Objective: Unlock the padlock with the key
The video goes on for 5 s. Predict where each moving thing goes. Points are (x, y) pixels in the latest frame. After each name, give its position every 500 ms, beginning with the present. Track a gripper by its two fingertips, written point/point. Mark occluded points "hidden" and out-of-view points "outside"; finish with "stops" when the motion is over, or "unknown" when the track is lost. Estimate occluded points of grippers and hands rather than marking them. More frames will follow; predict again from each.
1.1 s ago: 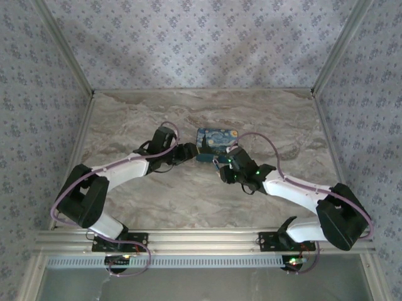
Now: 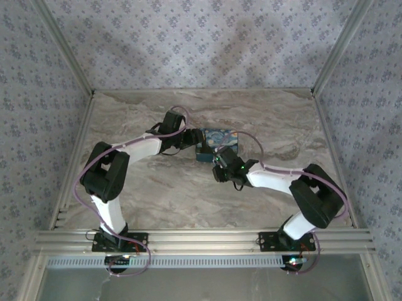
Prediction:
robot's left gripper: (193, 142)/(202, 138) (194, 142)/(203, 138) (194, 142)/(203, 138) (194, 142)/(203, 138) (194, 144)/(203, 140) (194, 146)/(202, 142) (191, 146)/(199, 142) (178, 150)/(187, 146) (164, 153)/(173, 149) (161, 155)/(171, 151) (159, 155)/(169, 150)
robot's right gripper: (217, 172)/(225, 170) (219, 172)/(221, 171) (219, 170)/(219, 170) (219, 171)/(219, 171) (217, 172)/(218, 171) (213, 169)/(213, 169) (207, 169)/(207, 168) (213, 164)/(213, 164) (246, 151)/(246, 151) (270, 163)/(271, 163) (264, 163)/(269, 163)

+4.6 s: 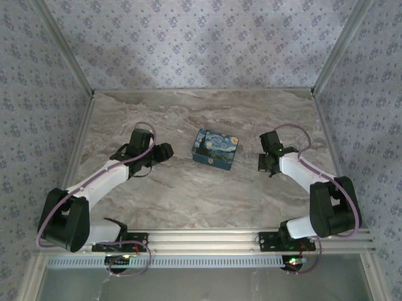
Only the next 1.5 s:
robot's left gripper: (160, 155)/(170, 151) (157, 155)/(168, 150) (133, 146)/(153, 138) (109, 148)/(131, 143)
robot's right gripper: (269, 165)/(270, 165) (262, 160)/(270, 161) (272, 139)/(295, 146) (281, 146)/(303, 152)

